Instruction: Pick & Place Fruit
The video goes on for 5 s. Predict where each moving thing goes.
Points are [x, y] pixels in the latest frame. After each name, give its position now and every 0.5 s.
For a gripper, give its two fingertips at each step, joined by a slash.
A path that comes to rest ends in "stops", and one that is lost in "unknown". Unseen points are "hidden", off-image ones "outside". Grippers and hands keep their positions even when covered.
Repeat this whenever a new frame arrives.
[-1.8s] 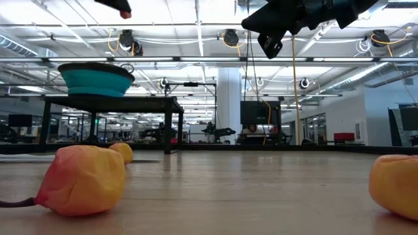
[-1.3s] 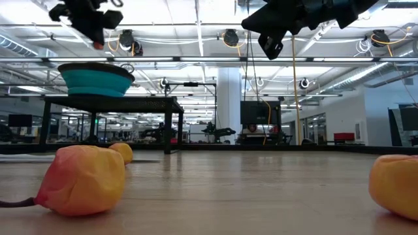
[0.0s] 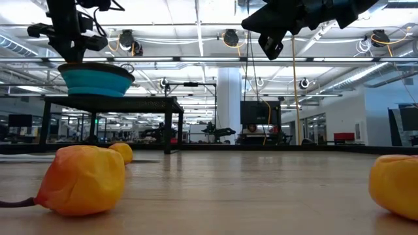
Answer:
robot's left gripper: [75, 66]/[80, 68] [82, 74]/[87, 75] [77, 71]/[89, 75] [100, 51]/[109, 49] [120, 24]/[121, 21] [138, 3]/[138, 3] [153, 17]/[153, 17] [161, 14]/[161, 14] [167, 11]/[167, 11] [135, 58]/[135, 58] [127, 74]/[127, 73]
robot's right gripper: [243, 23]/[243, 23] [243, 23]/[243, 23] [243, 23]/[243, 23] [243, 23]/[243, 23] [244, 26]/[244, 26] [267, 12]/[267, 12] outside outside [333, 25]/[333, 25] [338, 30]/[338, 30] [338, 30]/[338, 30]

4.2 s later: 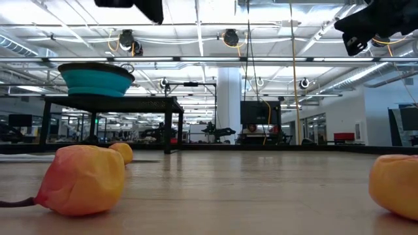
red-orange toy pear: [119, 154] [119, 154] [119, 154] [119, 154] [119, 154] [117, 154] [116, 148] [138, 100] [184, 3] hidden hidden
robot's left gripper: [158, 25]/[158, 25] [125, 71]/[125, 71] [133, 75]/[129, 74] [129, 107]/[110, 109] [130, 144]/[103, 152] [130, 159]/[100, 171] [123, 162]/[104, 169] [142, 112]/[133, 114] [191, 10]/outside outside outside

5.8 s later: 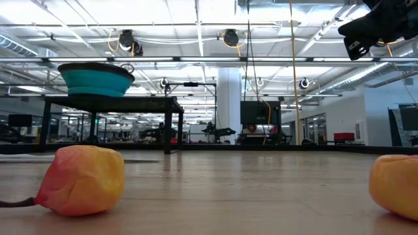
red-orange toy pear: hidden hidden hidden [159, 32] [121, 44] [95, 51] hidden hidden hidden hidden hidden
robot's left gripper: outside outside outside [161, 39]/[168, 35] [122, 47]/[128, 47] [93, 54]/[99, 56] [92, 66]/[98, 67] [94, 75]/[100, 77] [92, 77]/[101, 80] [103, 50]/[112, 50] [126, 23]/[131, 20]

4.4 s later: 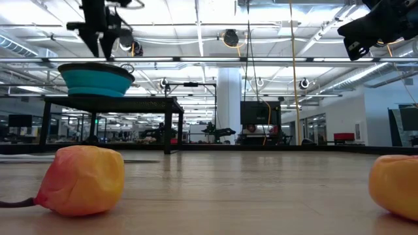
red-orange toy pear: [80, 181] [80, 181] [80, 181] [80, 181] [80, 181] [80, 181] [80, 181] [80, 181] [80, 181] [80, 181] [80, 161]
robot's left gripper: [98, 59]/[108, 61] [123, 26]/[128, 24] [137, 16]/[141, 12] [137, 26]/[142, 20] [114, 28]/[120, 17] outside [104, 49]/[73, 24] [117, 89]/[79, 66] [142, 129]/[69, 110] [125, 189]/[56, 212] [109, 199]/[62, 217]
robot's right gripper: [340, 32]/[340, 32] [340, 32]/[340, 32] [344, 33]/[344, 33] [355, 22]/[355, 22] [359, 21]/[359, 21] [360, 24]/[360, 24] stops

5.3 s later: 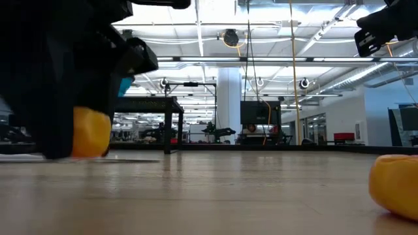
red-orange toy pear: [79, 132] [157, 39] hidden hidden hidden hidden hidden [117, 15] [114, 35] [110, 36] [101, 41]
robot's left gripper: [98, 155]/[71, 157] [163, 54]/[159, 47] outside outside outside outside outside [121, 27]/[123, 19] [118, 46]/[116, 45] [112, 40]/[113, 41] [99, 44]/[103, 46]

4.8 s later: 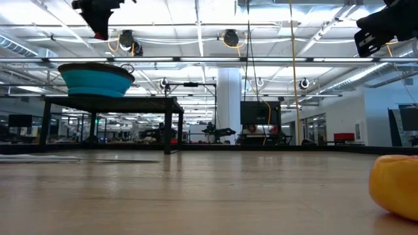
red-orange toy pear: [101, 35] [101, 50] hidden hidden hidden hidden hidden hidden hidden hidden hidden
robot's left gripper: [103, 40]/[106, 41] [100, 55]/[105, 55] [103, 74]/[108, 75] [98, 81]/[103, 82] [99, 81]/[104, 82] [97, 80]/[104, 82] [102, 53]/[111, 54] [124, 7]/outside outside outside outside
robot's right gripper: [360, 24]/[360, 24] [360, 24]/[360, 24] [360, 24]/[360, 24] [360, 24]/[360, 24] [360, 24]/[360, 24] [360, 24]/[360, 24] [360, 24]/[360, 24] [359, 21]/[359, 21] [357, 3]/[357, 3] outside outside

